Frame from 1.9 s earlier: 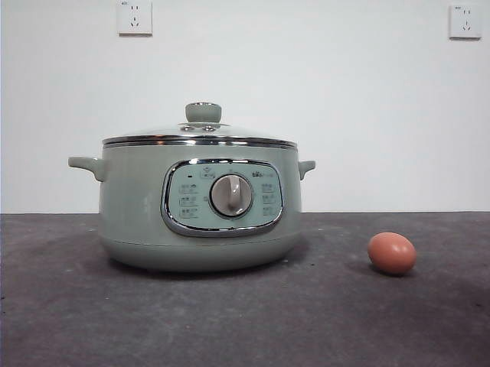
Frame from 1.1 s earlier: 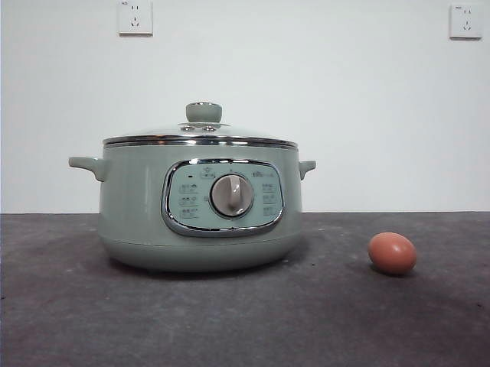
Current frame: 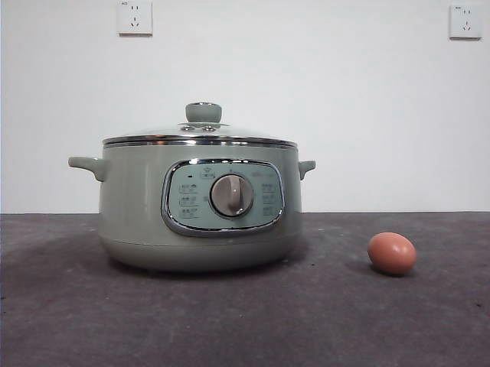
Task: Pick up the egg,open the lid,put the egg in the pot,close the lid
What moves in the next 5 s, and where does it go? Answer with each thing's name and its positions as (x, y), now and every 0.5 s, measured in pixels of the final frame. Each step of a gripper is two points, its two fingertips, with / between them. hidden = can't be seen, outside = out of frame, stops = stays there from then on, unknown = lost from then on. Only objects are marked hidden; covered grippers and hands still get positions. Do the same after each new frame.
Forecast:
glass pot lid with knob: (201, 130) (201, 130) (201, 130) (201, 130) (201, 130) (201, 130) (201, 130) (201, 124) (160, 34) hidden hidden
left gripper: outside outside outside outside (169, 78)/(213, 53) (190, 121)/(232, 110) (192, 117)/(226, 114) (192, 111)/(224, 108) outside outside outside
right gripper: outside outside outside outside outside (446, 3)/(488, 40) (446, 4)/(488, 40) (446, 5)/(488, 42) (430, 45)/(488, 83) (380, 169)/(446, 189) (371, 243)/(422, 248)

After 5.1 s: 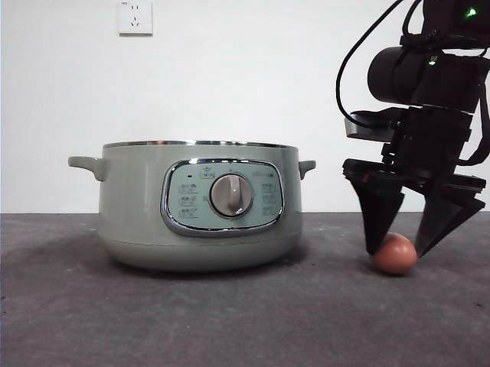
glass pot lid with knob: hidden hidden hidden hidden hidden hidden hidden (153, 29) (195, 80) (203, 115) (202, 128)
brown egg: (392, 253) (394, 240) (320, 84) (220, 97) hidden hidden hidden hidden hidden hidden hidden
left gripper: outside outside outside outside outside outside outside outside (185, 58)/(220, 53) (194, 96)/(227, 94) (194, 113)/(226, 113)
right gripper: (372, 253)/(419, 256) (373, 241)/(412, 239) (305, 80)/(338, 82) (202, 113)/(232, 119) (189, 188)/(222, 193) (182, 172)/(229, 180) outside outside outside outside outside

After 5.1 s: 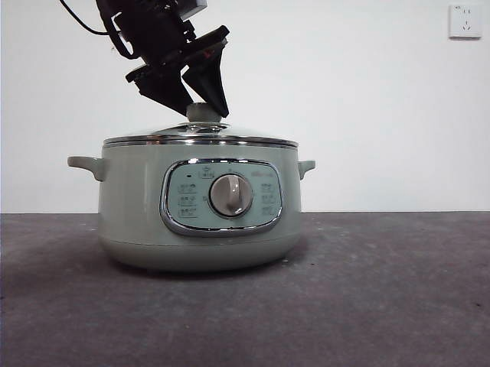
left gripper: (194, 117)/(226, 116) (192, 117)/(225, 115) (190, 119)/(228, 112) (142, 23)/(183, 21) outside outside outside outside outside outside outside

